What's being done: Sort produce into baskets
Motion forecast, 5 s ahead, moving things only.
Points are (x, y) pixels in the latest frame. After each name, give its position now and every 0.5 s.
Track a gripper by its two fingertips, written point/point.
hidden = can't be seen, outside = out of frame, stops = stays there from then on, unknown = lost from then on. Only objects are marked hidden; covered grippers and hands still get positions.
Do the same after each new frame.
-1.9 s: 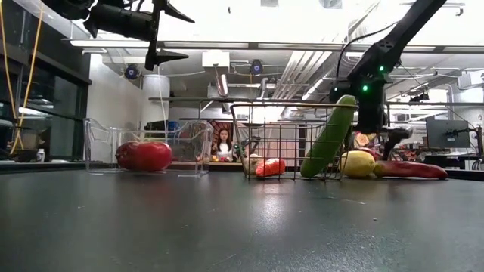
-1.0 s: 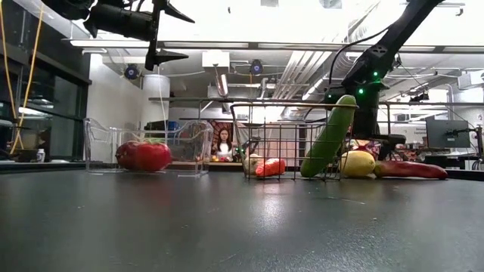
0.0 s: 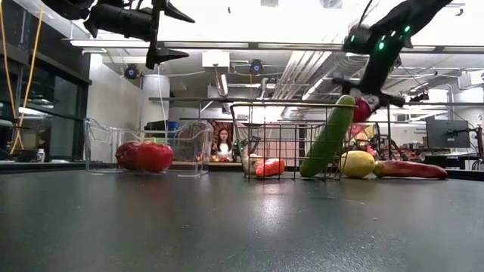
red tomato: (358, 110) (278, 63) (207, 71) (191, 86) (183, 156) (191, 156) (186, 156) (181, 156) (187, 156) stops
red tomato: (154, 156) (154, 156) (154, 156) (154, 156) (127, 156) stops
robot's left gripper: (189, 55)/(195, 24) (189, 52)/(195, 20) outside outside outside (171, 11)/outside outside outside outside outside outside
robot's right gripper: (343, 115)/(360, 123) (263, 58)/(271, 77) (194, 63)/(204, 84) (174, 79)/(187, 98) (176, 64)/(195, 87) (218, 46)/(231, 59) (273, 40)/(285, 53) (308, 48)/(323, 62) stops

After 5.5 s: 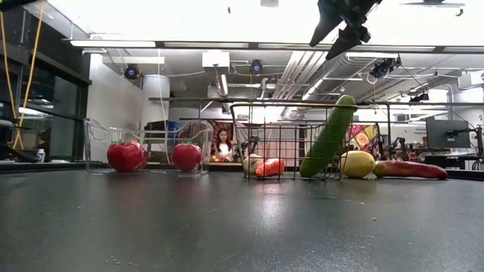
yellow corn cob: hidden hidden (145, 91) (178, 55) (178, 69) (168, 93) (156, 161) (159, 161) (162, 161) stops
robot's left gripper: outside (3, 127)/outside (147, 89)/(147, 88) (194, 49)/(198, 46) (183, 67)/(189, 68) (171, 89)/(182, 89) (172, 90)/(187, 86) (142, 80)/(149, 76) (70, 89)/(49, 76) (1, 80)/outside outside
robot's right gripper: (311, 48)/(326, 60) (308, 45)/(323, 58) (304, 42)/(320, 55) (302, 39)/(318, 55) (302, 41)/(319, 55) (302, 41)/(320, 55) (302, 41)/(321, 56) (303, 42)/(321, 56) (302, 40)/(321, 56) stops

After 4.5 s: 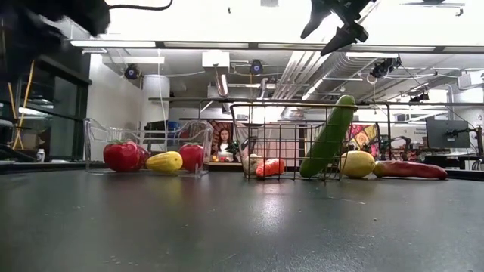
dark purple eggplant: hidden hidden hidden hidden hidden hidden hidden (23, 77) (111, 80) (171, 86) (164, 137)
robot's left gripper: (1, 80)/outside outside outside outside outside outside outside outside (149, 80)/(157, 78) (160, 93)/(177, 92) (155, 118)/(178, 110)

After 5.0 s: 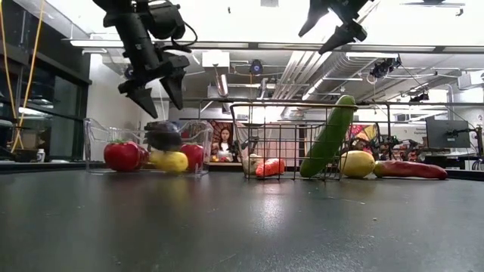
red tomato: (122, 156) (122, 156) (119, 156) (112, 156) stops
dark purple eggplant: (164, 137) (153, 156) (153, 156) (147, 156) (150, 147) (151, 153) (152, 156) (150, 158) (147, 155) (182, 97) (244, 68)
robot's left gripper: (155, 118)/(178, 110) (148, 120)/(171, 113) (142, 151)/(167, 147) (142, 161)/(163, 162) (147, 150)/(164, 150) (152, 123)/(175, 115) (153, 104)/(177, 94) (142, 152)/(169, 149) (138, 165)/(163, 166) (178, 97)/(193, 88) (251, 80)/(262, 60)
robot's right gripper: (299, 38)/(318, 54) (299, 37)/(317, 54) (298, 36)/(318, 54) (298, 36)/(318, 54) (298, 36)/(318, 54) (297, 35)/(317, 53) (296, 25)/(314, 43) stops

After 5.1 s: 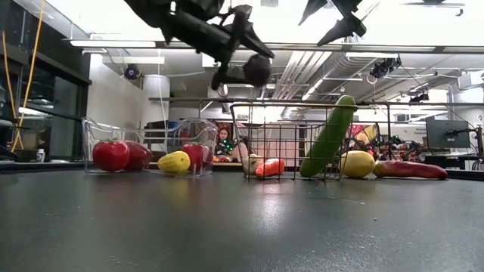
dark purple eggplant: (257, 70) (271, 113) (280, 151) (282, 159) (281, 159) (281, 159) (281, 159) (281, 159) (281, 159) (281, 159) (274, 159)
long red chili pepper: (410, 169) (410, 169) (410, 169) (393, 148) (373, 121) (352, 94) (303, 89) (290, 165) (290, 165) (290, 165) (284, 165)
yellow lemon: (357, 164) (357, 164) (357, 164) (357, 164) (357, 164) (357, 164) (357, 164) (357, 164) (357, 164) (357, 164) (359, 148)
wire basket: (293, 141) (293, 141) (293, 141) (293, 141) (292, 141) (292, 141) (292, 141) (292, 141) (292, 141) (292, 141) (284, 141)
robot's left gripper: (260, 84)/(273, 60) (246, 81)/(262, 53) (197, 31)/(208, 2) (189, 22)/outside stops
robot's right gripper: (297, 27)/(316, 45) (305, 37)/(325, 53) (407, 129)/(427, 121) (419, 164)/(420, 155) (428, 168)/(426, 164) (353, 99)/(355, 100) (299, 68)/(303, 76) (306, 56)/(318, 71) (371, 111)/(386, 117) (352, 154)/(367, 159) (356, 159)/(365, 160)

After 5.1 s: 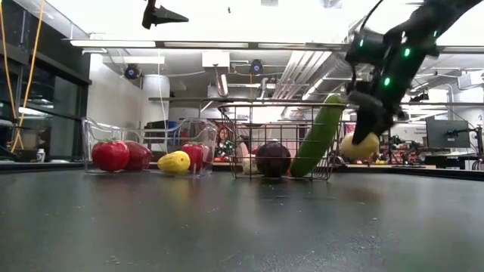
yellow corn cob: (175, 162) (175, 162) (175, 162) (175, 162) (169, 162) (148, 161) stops
yellow lemon: (360, 145) (299, 73) (235, 71) (206, 82) (190, 103) (180, 159) stops
robot's left gripper: (189, 20)/outside (188, 21)/outside (188, 21)/outside (188, 21)/outside (188, 21)/outside (187, 24)/outside (186, 27)/outside (186, 27)/outside (186, 27)/outside (186, 27)/outside (184, 30)/(198, 1)
robot's right gripper: (356, 145)/(365, 146) (300, 57)/(309, 65) (228, 61)/(236, 76) (186, 78)/(197, 95) (186, 79)/(200, 100) (196, 59)/(208, 86) (270, 52)/(284, 70) (396, 67)/(424, 94) outside outside outside

